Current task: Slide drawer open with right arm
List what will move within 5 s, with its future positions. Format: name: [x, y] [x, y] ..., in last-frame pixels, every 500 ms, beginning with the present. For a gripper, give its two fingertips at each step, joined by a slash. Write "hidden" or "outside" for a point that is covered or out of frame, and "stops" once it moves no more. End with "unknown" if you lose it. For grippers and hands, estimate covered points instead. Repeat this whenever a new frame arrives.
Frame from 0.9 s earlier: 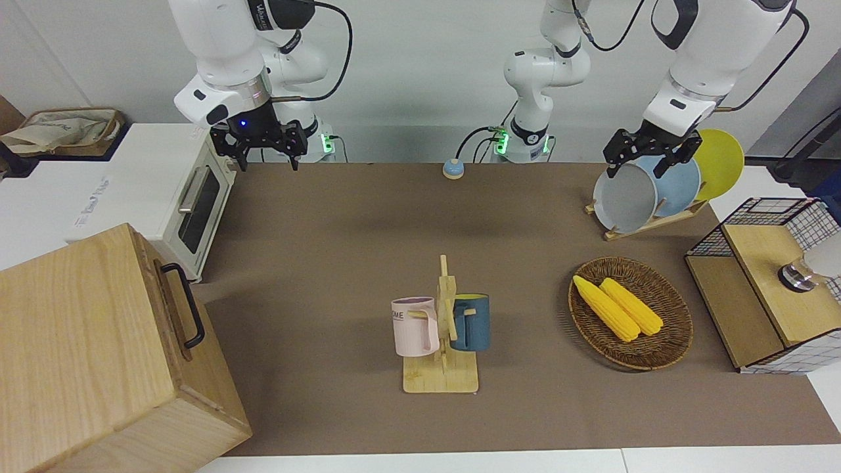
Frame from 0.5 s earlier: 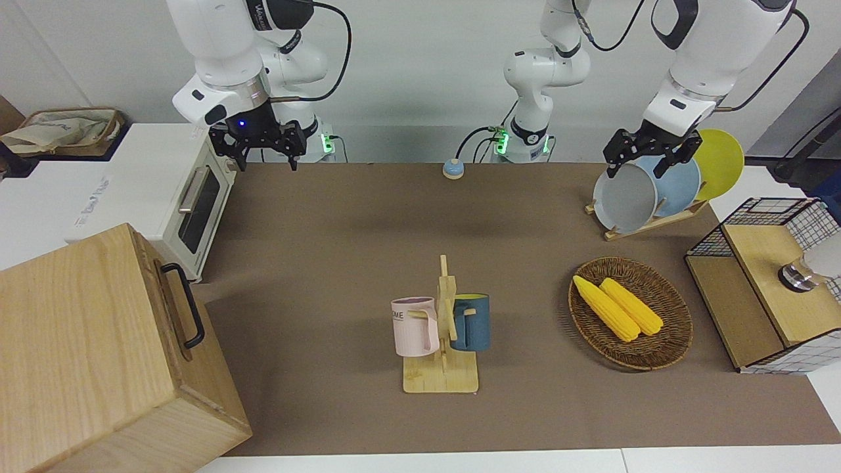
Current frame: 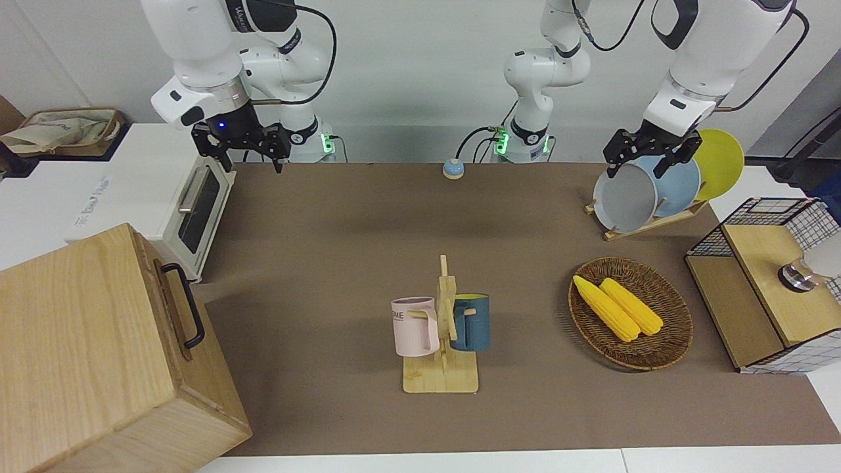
robot's right gripper: [227, 169]/[274, 171] [200, 170]/[245, 175] [201, 170]/[246, 175] [201, 172]/[247, 177] [209, 167]/[260, 177] [216, 191]/[264, 205] [218, 239]/[252, 256] [209, 281]/[232, 297] [180, 303]/[201, 318] [177, 314]/[181, 318] [182, 312]/[186, 316]

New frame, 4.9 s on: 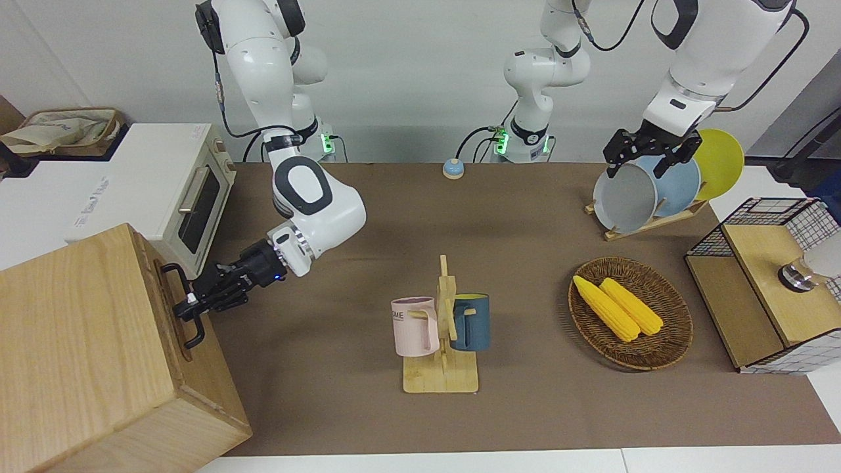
wooden drawer with black handle: [100, 352] [142, 333] [184, 314] [223, 295] [236, 289] stops
small green packet: hidden hidden [221, 281] [265, 261] [279, 254] stops
robot's right gripper: [178, 314]/[183, 318] [208, 299]/[212, 303] [259, 274]/[262, 279] [305, 251]/[307, 255] [317, 245]/[319, 250] [316, 241]/[320, 251] [327, 226]/[334, 249] [338, 223]/[350, 245] [347, 197]/[374, 217] [335, 178]/[376, 191] [302, 176]/[350, 181]

